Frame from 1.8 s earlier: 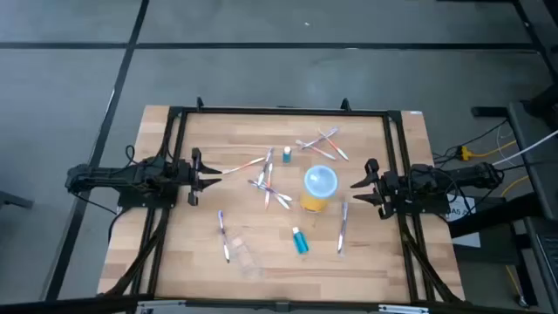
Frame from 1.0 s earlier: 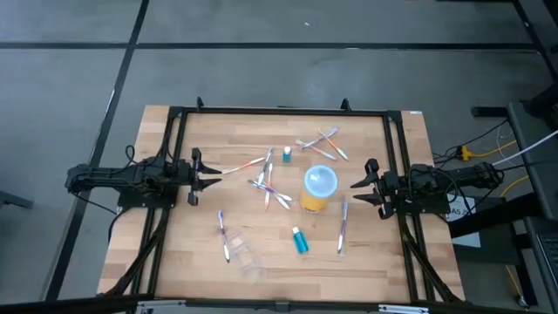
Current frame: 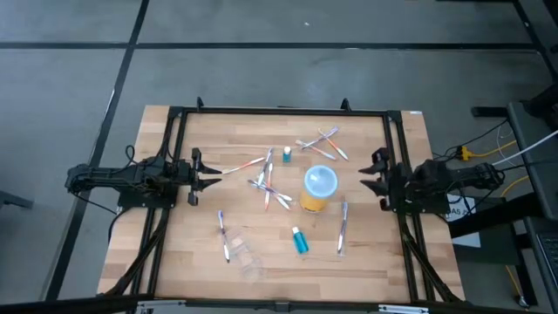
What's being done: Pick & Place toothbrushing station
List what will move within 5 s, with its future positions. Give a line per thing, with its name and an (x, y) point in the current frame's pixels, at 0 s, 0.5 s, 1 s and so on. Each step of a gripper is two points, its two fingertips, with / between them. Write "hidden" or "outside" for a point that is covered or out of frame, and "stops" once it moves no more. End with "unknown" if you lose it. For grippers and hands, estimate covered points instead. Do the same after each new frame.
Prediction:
robot's left gripper: (223, 174)/(222, 180) (223, 174)/(222, 180) (221, 171)/(221, 177) (180, 142)/(176, 147) (149, 134)/(145, 140) (181, 126)/(179, 130) (207, 98)/(212, 103) (238, 121)/(239, 128) (268, 133)/(270, 143) (280, 152)/(278, 162) (282, 138)/(282, 147)
robot's right gripper: (361, 179)/(359, 170) (372, 144)/(369, 142) (403, 129)/(395, 127) (414, 120)/(408, 109) (422, 104)/(417, 90) (412, 96)/(410, 84) (384, 109)/(385, 100) (377, 133)/(381, 125) (387, 140)/(391, 131) (385, 152)/(387, 143) (386, 155)/(387, 145)

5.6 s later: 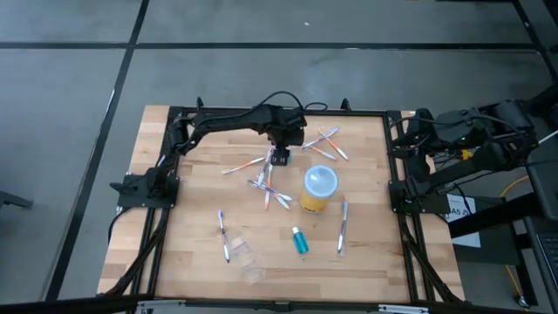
small teal bottle with white cap: (287, 155) (287, 155) hidden hidden hidden hidden (258, 173) (251, 213) (244, 255) hidden hidden
robot's left gripper: (289, 144)/(287, 154) (289, 145)/(288, 156) (289, 147)/(288, 154) (291, 150)/(291, 155) (288, 145)/(288, 149) (276, 134)/(277, 138) (258, 154)/(260, 158) (247, 208)/(249, 213) (242, 248)/(243, 253) (238, 244)/(240, 250) (237, 247)/(238, 252)
robot's right gripper: (387, 155)/(389, 145) (387, 155)/(389, 145) (387, 156)/(389, 147) (387, 158)/(389, 149) (388, 160)/(389, 151) (386, 161)/(387, 152) (388, 163)/(388, 153) (383, 163)/(383, 153) (372, 167)/(371, 157) (367, 170)/(367, 160) (366, 172)/(364, 162)

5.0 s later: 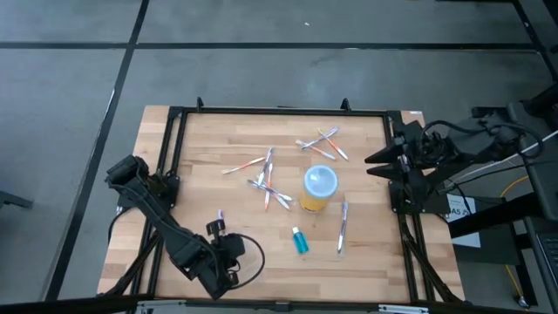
robot's left gripper: (237, 247)/(238, 252) (241, 247)/(242, 252) (242, 247)/(243, 252) (240, 245)/(242, 250) (240, 244)/(242, 251) (239, 242)/(243, 251) (234, 238)/(239, 248) (227, 243)/(234, 250) (227, 246)/(232, 250) (232, 251)/(235, 254) (231, 250)/(234, 254)
robot's right gripper: (366, 172)/(364, 162) (364, 173)/(363, 163) (366, 177)/(364, 167) (369, 180)/(366, 170) stops

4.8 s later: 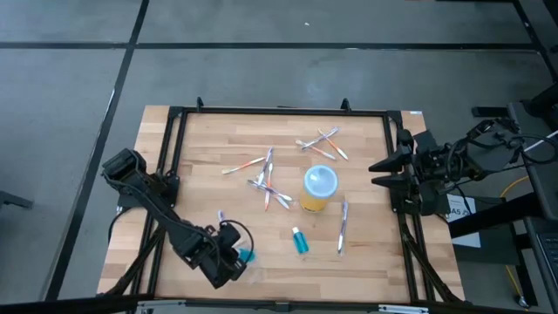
robot's left gripper: (235, 250)/(238, 254) (230, 249)/(234, 253) (232, 249)/(235, 253) (239, 248)/(242, 252) (245, 248)/(249, 252) (248, 249)/(252, 253) (241, 250)/(243, 255) (238, 239)/(239, 251) (237, 245)/(234, 256) stops

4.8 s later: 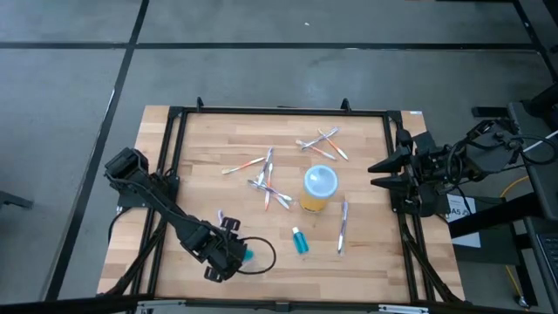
robot's left gripper: (236, 247)/(233, 256) (237, 247)/(234, 257) (235, 249)/(234, 255) (235, 250)/(234, 254) (232, 249)/(231, 250) (232, 246)/(229, 256) (231, 247)/(230, 252) (237, 254)/(237, 257) (246, 253)/(245, 256) (250, 252)/(249, 255) (251, 248)/(250, 252)

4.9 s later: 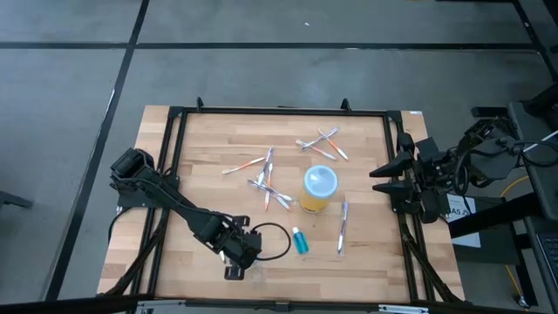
blue and yellow cup stack: (318, 188) (318, 188) (318, 188) (318, 188) (317, 187) (311, 182) stops
robot's left gripper: (250, 251)/(250, 254) (254, 210)/(255, 216) (228, 201)/(231, 206) (237, 193)/(240, 198) (238, 190)/(242, 196) (238, 191)/(242, 196) (238, 199)/(242, 204) (266, 226)/(270, 231) (283, 227)/(289, 229) (300, 227)/(307, 227) (294, 232)/(302, 231)
robot's right gripper: (372, 188)/(369, 176) (366, 192)/(365, 181) (354, 233)/(356, 225) (356, 211)/(363, 210) (351, 205)/(357, 205) (348, 198)/(355, 199) (341, 191)/(346, 190) (344, 212)/(348, 208) (349, 227)/(352, 222) (357, 250)/(356, 242) (366, 260)/(363, 252)

